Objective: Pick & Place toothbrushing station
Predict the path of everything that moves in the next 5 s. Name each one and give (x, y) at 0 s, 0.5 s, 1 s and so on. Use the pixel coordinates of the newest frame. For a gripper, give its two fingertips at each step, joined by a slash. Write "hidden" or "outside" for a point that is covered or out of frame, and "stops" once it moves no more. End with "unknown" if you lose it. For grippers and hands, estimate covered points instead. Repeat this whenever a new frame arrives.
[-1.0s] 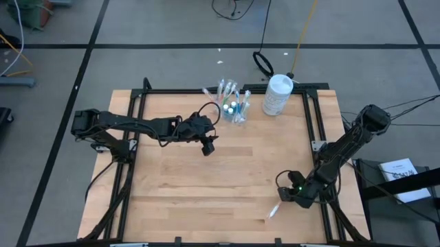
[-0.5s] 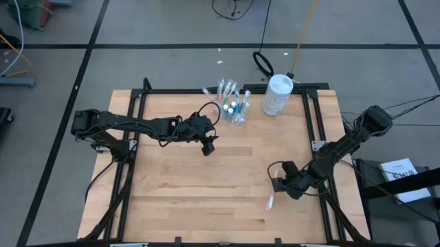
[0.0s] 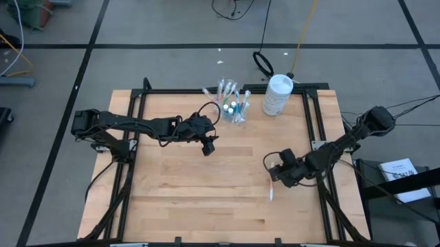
wrapped orange and white toothbrush: (272, 182) (270, 180) (262, 167) (256, 145) (250, 121) (244, 102) (242, 103) (240, 104) (239, 105) (241, 107) (242, 107)
robot's left gripper: (215, 129)/(218, 137) (215, 129)/(218, 137) (215, 129)/(218, 137) (211, 121)/(214, 130) (210, 120)/(214, 129) (210, 120)/(213, 129) (209, 121)/(213, 129) (209, 121)/(213, 129) (209, 121)/(212, 130) (206, 124)/(209, 132) (207, 124)/(210, 132)
robot's right gripper: (272, 170)/(277, 169) (268, 170)/(272, 168) (262, 162)/(262, 162) (247, 118)/(247, 118) (255, 89)/(255, 89) (248, 95)/(248, 95) (249, 91)/(249, 91) (247, 91)/(247, 91) (240, 95)/(240, 95) (246, 104)/(246, 104) (248, 109)/(248, 109)

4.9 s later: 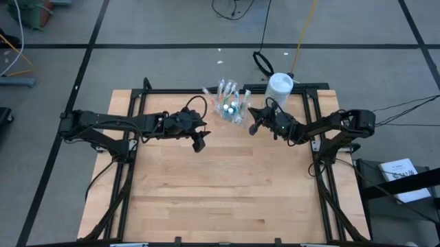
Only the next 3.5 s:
robot's left gripper: (207, 124)/(210, 132) (207, 124)/(211, 132) (193, 117)/(196, 126) (176, 120)/(177, 129) (169, 128)/(169, 138) (171, 135)/(171, 145) (173, 138)/(172, 147) (173, 139)/(173, 148)
robot's right gripper: (248, 108)/(248, 108) (249, 108)/(250, 107) (259, 118)/(262, 113) (273, 130)/(274, 125) (279, 138)/(279, 132) stops

